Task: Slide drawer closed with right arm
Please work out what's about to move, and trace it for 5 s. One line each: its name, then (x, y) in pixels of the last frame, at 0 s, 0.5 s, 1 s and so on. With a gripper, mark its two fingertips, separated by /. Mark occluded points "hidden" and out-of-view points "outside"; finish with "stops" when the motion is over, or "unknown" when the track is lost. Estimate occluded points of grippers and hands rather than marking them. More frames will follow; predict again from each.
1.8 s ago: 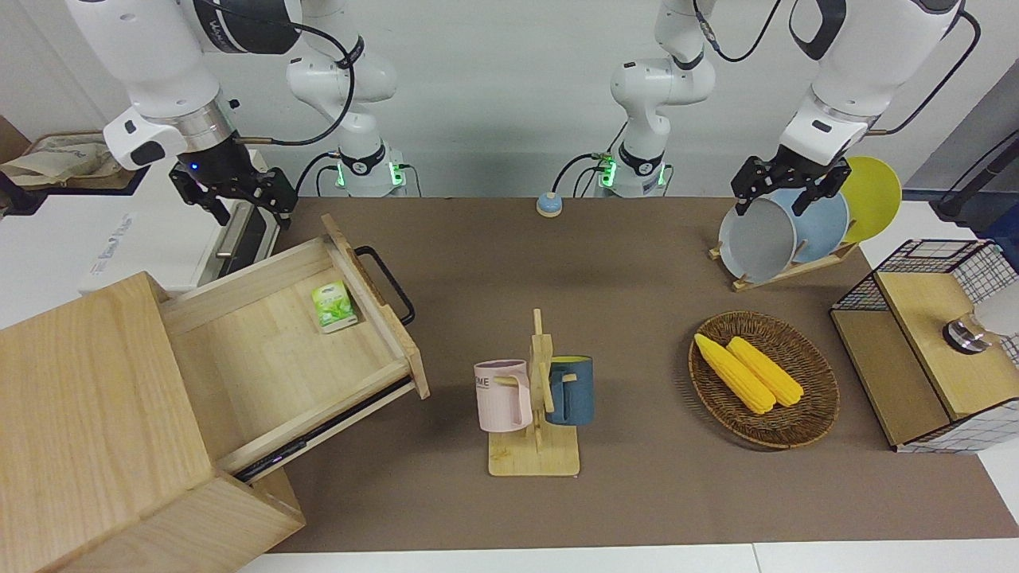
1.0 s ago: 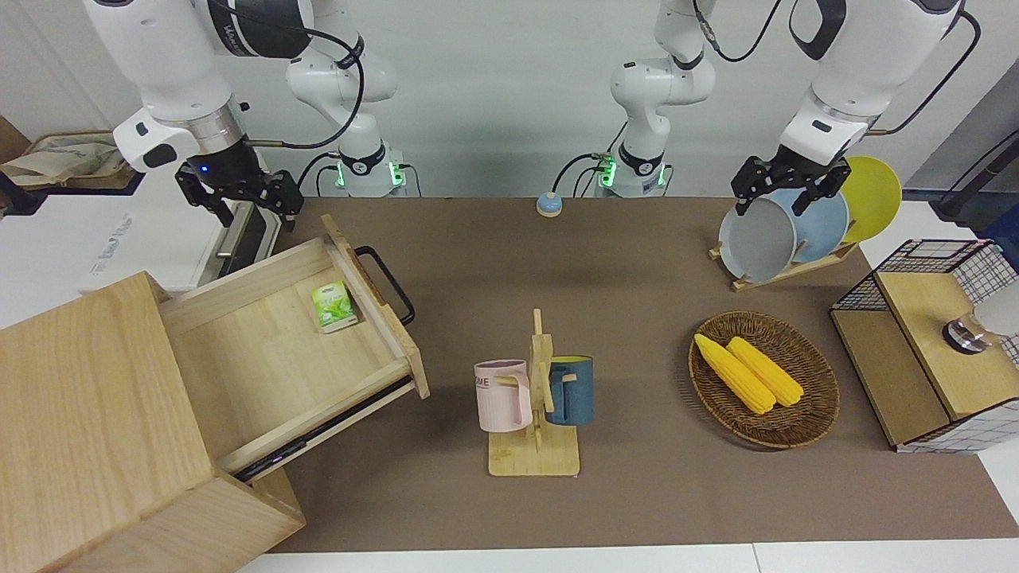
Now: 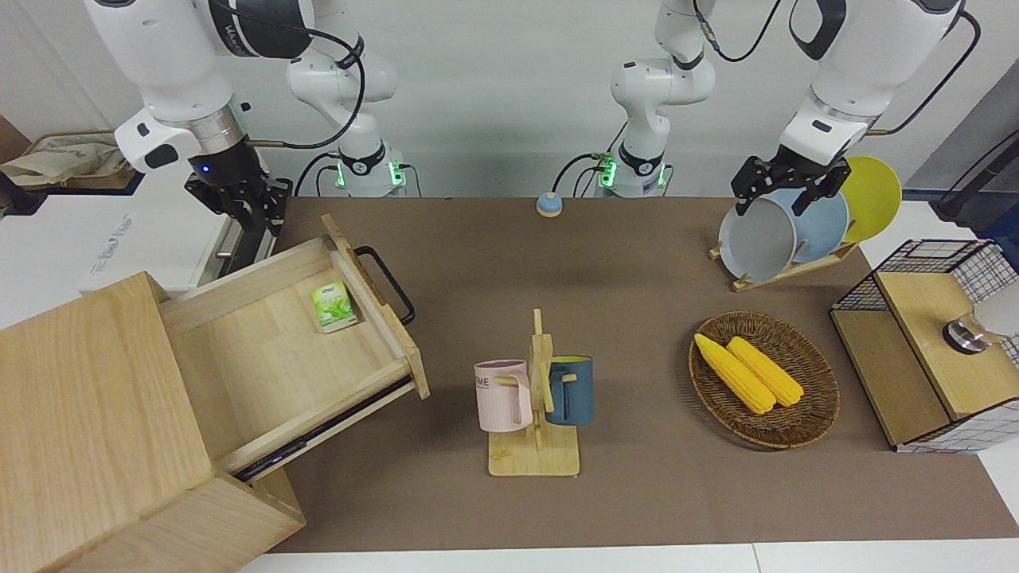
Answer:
wooden drawer with black handle: (283, 345) (283, 345) (283, 345) (283, 345) (283, 345) (283, 345) (283, 345) (283, 345) (275, 350) (252, 361) (223, 376)
small green packet: (333, 306) (333, 306) (333, 306) (333, 306) (333, 306) (333, 306) (333, 306) (333, 306) (324, 310) (300, 321) (270, 335)
robot's right gripper: (251, 229)/(278, 231) (267, 231)/(267, 231) (270, 222)/(270, 222) (314, 209)/(314, 209) (366, 204)/(367, 204) (412, 231)/(412, 232) (430, 266)/(431, 266) (419, 287)/(420, 288) (408, 304)/(408, 304) (384, 320)/(384, 320) (357, 334)/(358, 334)

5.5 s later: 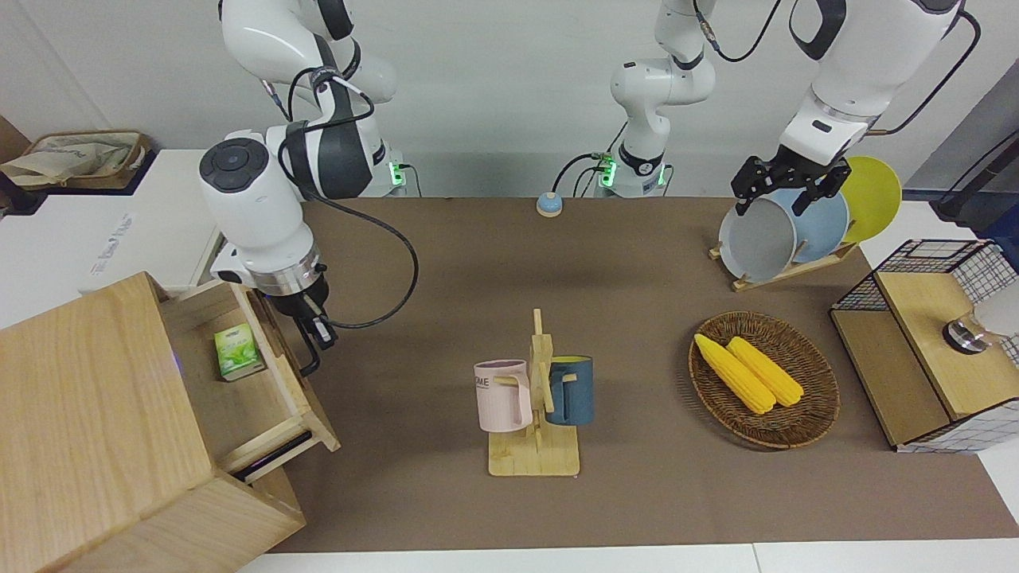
wooden drawer with black handle: (193, 392) (170, 405) (153, 414) (137, 422) (130, 426) stops
small green packet: (237, 350) (212, 363) (195, 372) hidden hidden hidden hidden hidden hidden hidden hidden
robot's right gripper: (328, 344)/(328, 344) (300, 350)/(300, 351) (288, 353)/(288, 354) (265, 358)/(265, 358) (265, 361)/(266, 361) (266, 361)/(266, 362) (320, 355)/(320, 355) (343, 328)/(343, 328) (324, 281)/(324, 282) (318, 242)/(319, 242) (314, 231)/(320, 230)

